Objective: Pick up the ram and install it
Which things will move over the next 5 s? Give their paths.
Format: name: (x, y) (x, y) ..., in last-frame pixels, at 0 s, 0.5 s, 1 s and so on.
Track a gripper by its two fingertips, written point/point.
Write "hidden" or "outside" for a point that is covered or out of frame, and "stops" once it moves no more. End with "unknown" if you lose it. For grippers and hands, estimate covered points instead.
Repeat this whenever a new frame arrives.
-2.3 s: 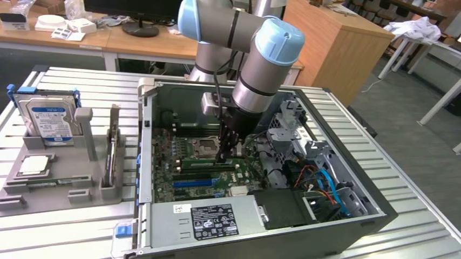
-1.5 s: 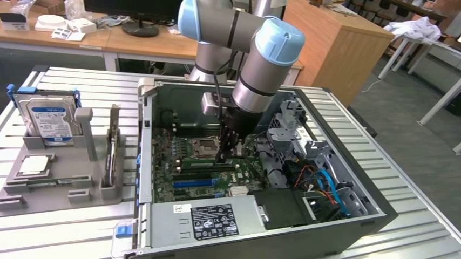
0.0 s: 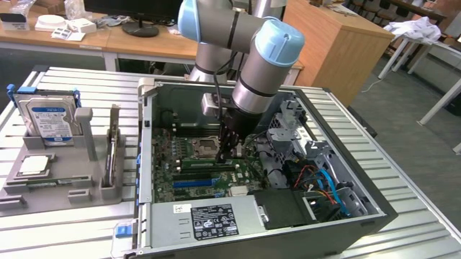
gripper: (219, 162)/(220, 162) (219, 162)/(220, 163) (219, 162)/(220, 163) (219, 163)/(219, 163) (219, 163)/(219, 163) (219, 163)/(219, 163) (219, 162)/(220, 165) (219, 161)/(220, 166) (220, 158)/(221, 163) (221, 155)/(223, 160) (223, 152)/(224, 157)

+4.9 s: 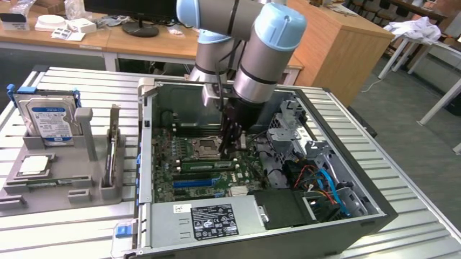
gripper: (223, 152)/(224, 157) (224, 147)/(226, 153) (226, 143)/(228, 148) (228, 142)/(229, 147) (229, 140)/(230, 145) (229, 138)/(231, 143) (229, 137)/(231, 142) (230, 136)/(231, 141) (231, 133)/(232, 138) stops

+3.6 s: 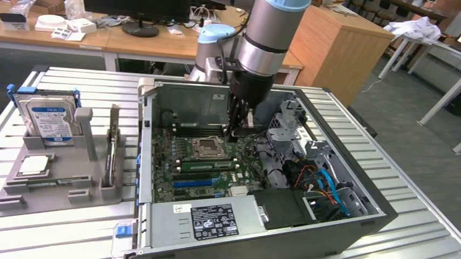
gripper: (230, 136)/(231, 141) (231, 132)/(232, 137) (232, 130)/(233, 135) (232, 130)/(233, 135) (232, 130)/(233, 135) (232, 130)/(233, 135) (232, 132)/(232, 132) (232, 132)/(232, 132) (233, 132)/(233, 132) (235, 132)/(235, 132) (239, 132)/(239, 132)

